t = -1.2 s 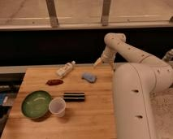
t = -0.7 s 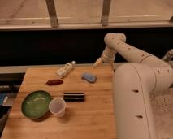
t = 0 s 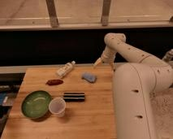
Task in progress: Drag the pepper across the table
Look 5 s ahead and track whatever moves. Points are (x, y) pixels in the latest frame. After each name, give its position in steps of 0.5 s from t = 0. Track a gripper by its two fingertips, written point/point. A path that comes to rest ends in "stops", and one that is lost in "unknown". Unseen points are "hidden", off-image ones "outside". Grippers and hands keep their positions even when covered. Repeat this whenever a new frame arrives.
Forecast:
robot's right gripper: (95, 69)/(110, 70) (95, 69)/(110, 70) (91, 68)/(106, 68) (81, 67)/(96, 65) (69, 70)/(82, 65) (58, 77)/(71, 70) (59, 77)/(71, 70) (52, 78)/(64, 69) (50, 81)/(61, 72) (52, 83)/(64, 75) (53, 86)/(65, 78)

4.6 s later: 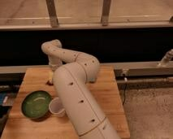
dark red pepper: (55, 82) (55, 82) hidden hidden hidden (54, 83) (58, 81) (64, 80) (71, 80) (84, 81) (97, 85)
robot's right gripper: (53, 84)/(64, 75) (53, 87)/(64, 78) (49, 88)/(60, 80) (48, 89)/(57, 82) (52, 87)/(54, 85) (53, 84)/(54, 83) (56, 81)/(57, 80) (60, 79)/(60, 79) (68, 79)/(69, 78) (82, 80)/(82, 80) (95, 83)/(96, 83)

